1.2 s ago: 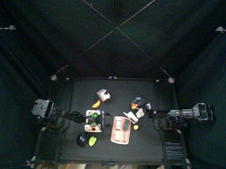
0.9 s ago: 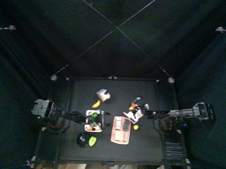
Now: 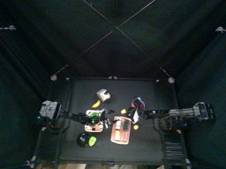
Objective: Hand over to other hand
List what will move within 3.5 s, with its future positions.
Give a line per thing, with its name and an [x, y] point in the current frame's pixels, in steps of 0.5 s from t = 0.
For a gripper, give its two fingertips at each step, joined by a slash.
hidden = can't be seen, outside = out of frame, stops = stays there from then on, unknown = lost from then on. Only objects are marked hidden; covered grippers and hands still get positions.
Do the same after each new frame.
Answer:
robot's left gripper: [117, 113]/[119, 121] [118, 114]/[119, 120] [118, 110]/[119, 115] [120, 109]/[121, 114] [120, 108]/[122, 112] [121, 109]/[122, 113] [121, 109]/[122, 112] [120, 108]/[121, 112]

